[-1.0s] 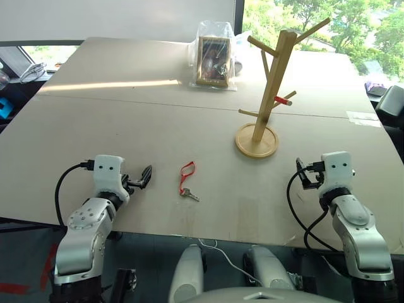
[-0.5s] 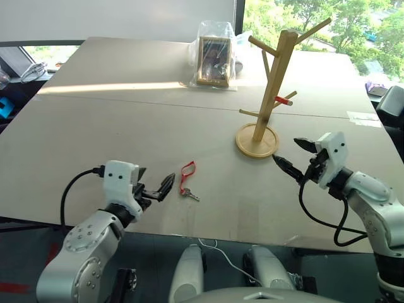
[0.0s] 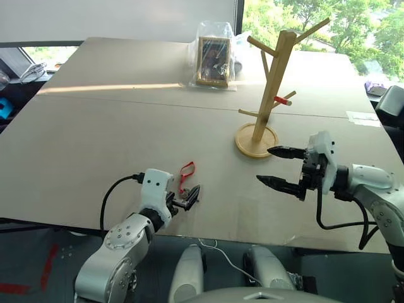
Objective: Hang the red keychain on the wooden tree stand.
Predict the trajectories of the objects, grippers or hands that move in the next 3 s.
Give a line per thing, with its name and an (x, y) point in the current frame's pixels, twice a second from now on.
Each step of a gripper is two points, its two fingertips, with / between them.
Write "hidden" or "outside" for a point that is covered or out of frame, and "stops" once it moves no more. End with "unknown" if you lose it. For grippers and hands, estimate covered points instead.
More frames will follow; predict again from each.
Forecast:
key with red loop: (187, 181) (189, 181) (189, 172) (247, 124) (282, 117) (280, 113) (272, 118)
left gripper: (199, 185)/(173, 178) (186, 181)/(176, 177) (187, 169)/(184, 167) (246, 117)/(244, 113) (276, 114)/(276, 110) (276, 107)/(275, 104) (269, 116)/(268, 97)
right gripper: (256, 176)/(267, 150) (258, 177)/(269, 151) (262, 172)/(276, 148) (280, 153)/(306, 136) (287, 145)/(318, 129) stops

